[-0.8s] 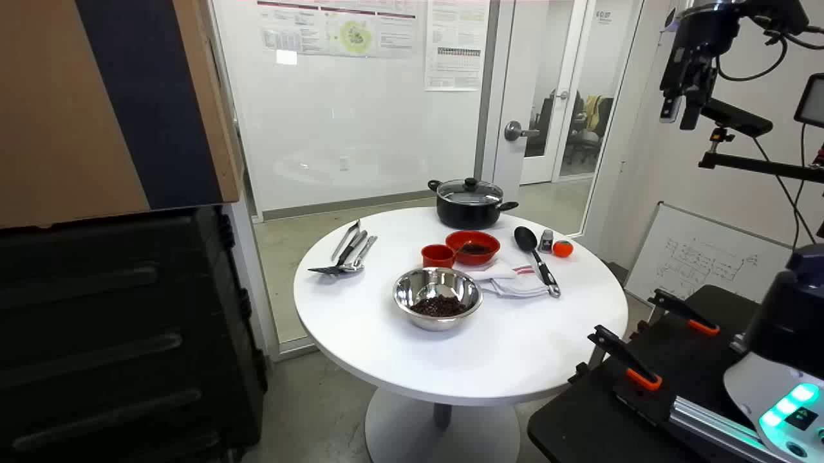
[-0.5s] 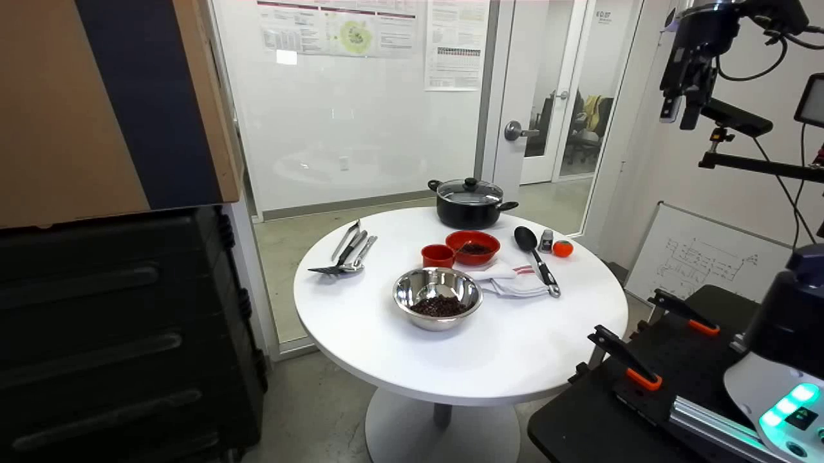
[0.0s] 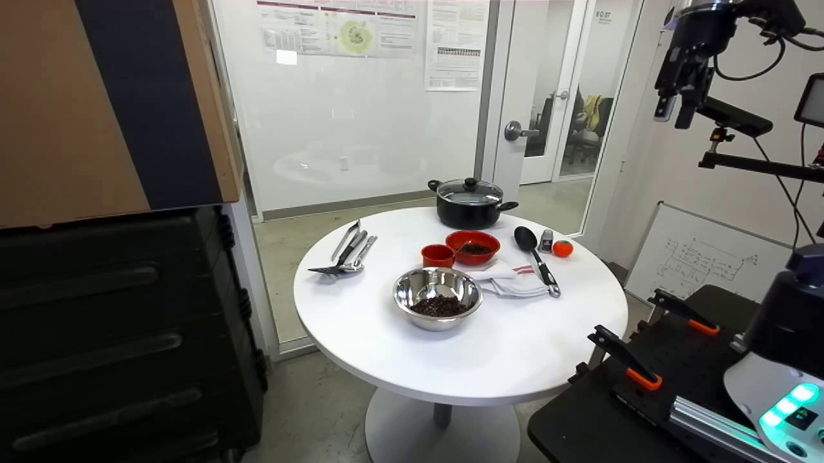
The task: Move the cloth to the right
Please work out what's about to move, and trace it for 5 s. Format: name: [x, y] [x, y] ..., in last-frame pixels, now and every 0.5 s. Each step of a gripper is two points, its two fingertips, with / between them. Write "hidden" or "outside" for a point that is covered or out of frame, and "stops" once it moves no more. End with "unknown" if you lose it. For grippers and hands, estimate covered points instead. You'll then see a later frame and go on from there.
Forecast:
gripper: [680, 128]/[660, 123] [635, 148]/[609, 145] [598, 185]/[569, 180] [585, 210]/[552, 206] [583, 213]/[550, 210] [575, 242]/[541, 240] [554, 256]/[519, 254] [535, 264]/[502, 262] [515, 270]/[483, 267] [511, 277]/[480, 274] [511, 281]/[488, 278]

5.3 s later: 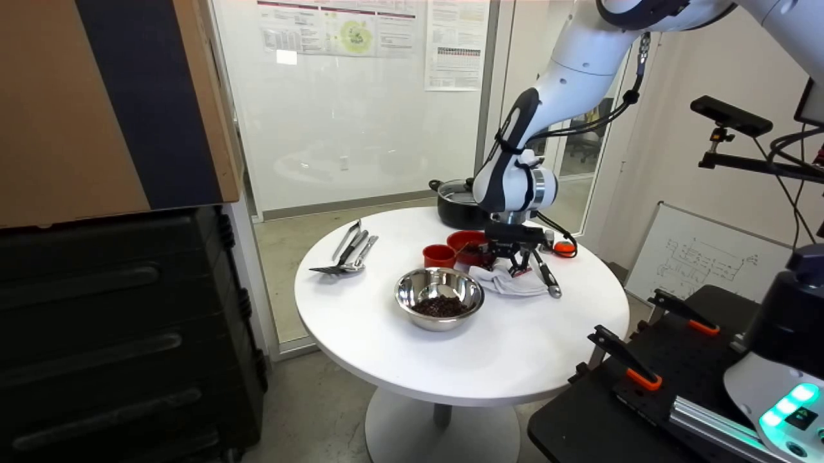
white cloth with red stripes: [512, 279] [508, 276] [513, 260] [535, 231] [564, 226] [581, 240] [590, 245] [602, 252] [593, 269] [586, 276] [583, 274]
gripper: [506, 282]/[493, 281] [493, 281]/[493, 281] [499, 264]/[499, 264] [522, 227]/[522, 227] [558, 219]/[558, 219] [567, 236]/[567, 236] [583, 241]/[583, 241] [590, 245]/[590, 245] [584, 265]/[584, 265] [577, 273]/[576, 272] [577, 268]/[567, 257]

